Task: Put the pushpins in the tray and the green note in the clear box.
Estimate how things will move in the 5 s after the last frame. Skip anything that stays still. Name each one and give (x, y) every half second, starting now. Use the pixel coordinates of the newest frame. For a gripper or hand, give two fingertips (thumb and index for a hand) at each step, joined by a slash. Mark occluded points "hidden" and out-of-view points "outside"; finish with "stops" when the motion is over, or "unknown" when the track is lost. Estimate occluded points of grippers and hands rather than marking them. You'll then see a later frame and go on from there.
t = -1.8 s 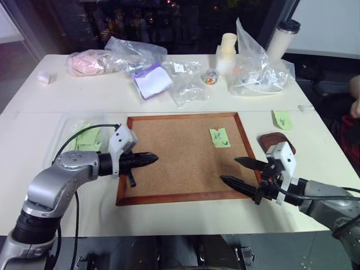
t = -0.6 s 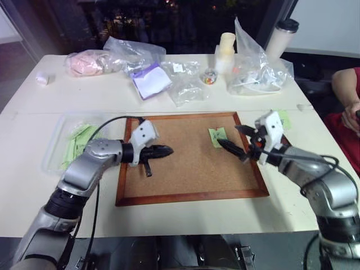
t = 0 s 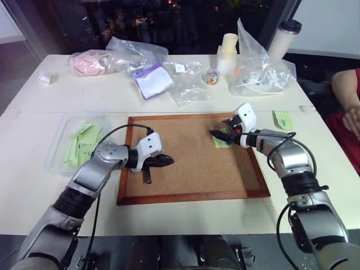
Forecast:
red pushpin: (218, 129) (217, 129) (234, 111) hidden (269, 143) (268, 144) hidden hidden hidden hidden (265, 143)
green pushpin: (228, 142) (227, 142) (227, 142) (226, 142) (226, 143) (227, 143) (226, 143) (226, 143) (226, 141) (248, 123) hidden
right gripper: (209, 131)/(222, 121) (214, 128)/(216, 127) (232, 110)/(234, 108) (271, 128)/(273, 127) (271, 139)/(284, 138) (277, 130)/(298, 133) (239, 138)/(259, 133) (218, 143)/(228, 137) (223, 140)/(226, 138) (246, 122)/(247, 120) (257, 135)/(260, 134)
human hand: (356, 118)/(359, 136) (355, 118)/(359, 134) (356, 117)/(359, 132) (357, 114)/(359, 131) (358, 115)/(358, 131) (358, 115)/(359, 130) (358, 114)/(359, 130) (358, 114)/(359, 130) (357, 114)/(359, 128) stops

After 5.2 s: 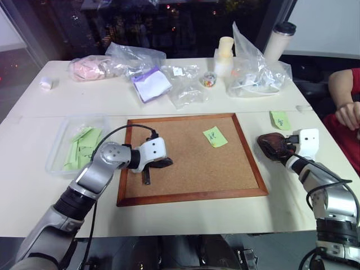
green paper note: (215, 137) (215, 137) (215, 137) (217, 137) (219, 136) (218, 134) (221, 123) (227, 125) (222, 130) (217, 134) (214, 135)
left gripper: (173, 163)/(172, 161) (173, 163)/(172, 161) (174, 163)/(173, 161) (174, 163)/(173, 161) (174, 163)/(173, 161) (173, 163)/(172, 161) (174, 154)/(170, 150) (176, 119)/(167, 106) (194, 123)/(192, 115) (211, 127)/(218, 123) (217, 136)/(222, 133)
right gripper: (262, 141)/(264, 139) (250, 139)/(267, 138) (211, 145)/(229, 136) (201, 146)/(213, 138) (211, 144)/(213, 143) (211, 141)/(213, 139) (211, 126)/(212, 125) (211, 126)/(213, 125) (207, 133)/(208, 131) (202, 140)/(203, 138) (201, 143)/(202, 141)

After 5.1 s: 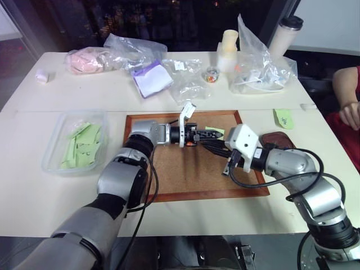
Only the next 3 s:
green paper note: (214, 136) (208, 144) (200, 135) (193, 128) (176, 125) (122, 135) (69, 145)
left gripper: (218, 137)/(223, 134) (214, 139)/(215, 137) (209, 131)/(210, 130) (202, 125)/(202, 123) (185, 121)/(184, 120) (128, 124)/(122, 122) (71, 127)/(61, 124)
right gripper: (201, 144)/(202, 142) (205, 129)/(206, 127) (230, 129)/(233, 127) (254, 135)/(258, 134) (264, 138)/(276, 137) (229, 145)/(239, 133) (195, 152)/(202, 130)

